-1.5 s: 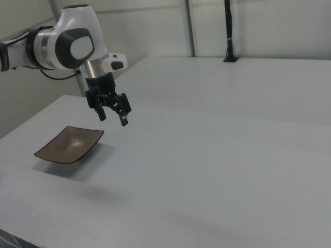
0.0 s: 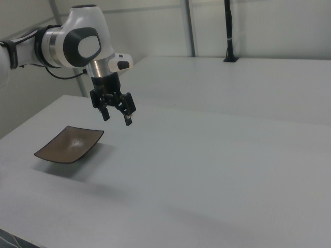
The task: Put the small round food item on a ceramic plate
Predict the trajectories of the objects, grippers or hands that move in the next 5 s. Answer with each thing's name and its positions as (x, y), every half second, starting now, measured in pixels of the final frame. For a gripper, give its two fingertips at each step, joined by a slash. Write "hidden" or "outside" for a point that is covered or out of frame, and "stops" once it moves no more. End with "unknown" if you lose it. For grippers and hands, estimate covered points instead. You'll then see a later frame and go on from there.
gripper: (129, 125)/(109, 120) (120, 125)/(100, 120) (87, 118)/(65, 114) (56, 123)/(33, 121) (31, 135)/(7, 134) (12, 148)/outside outside (3, 169)/outside outside outside (15, 141)/(13, 142)

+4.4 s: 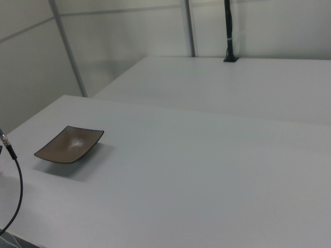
small round reddish-brown food item: hidden hidden hidden (52, 131) (62, 130) (69, 136) (75, 141) (79, 144) stops
gripper: outside (6, 148)/(4, 148) (38, 133)/(36, 134) (56, 128)/(54, 128) (66, 129)/(64, 129) (80, 139)/(75, 139) (85, 139)/(68, 140) (82, 135)/(65, 136) (94, 132)/(77, 131) (112, 133)/(96, 131) (123, 126)/(106, 118)

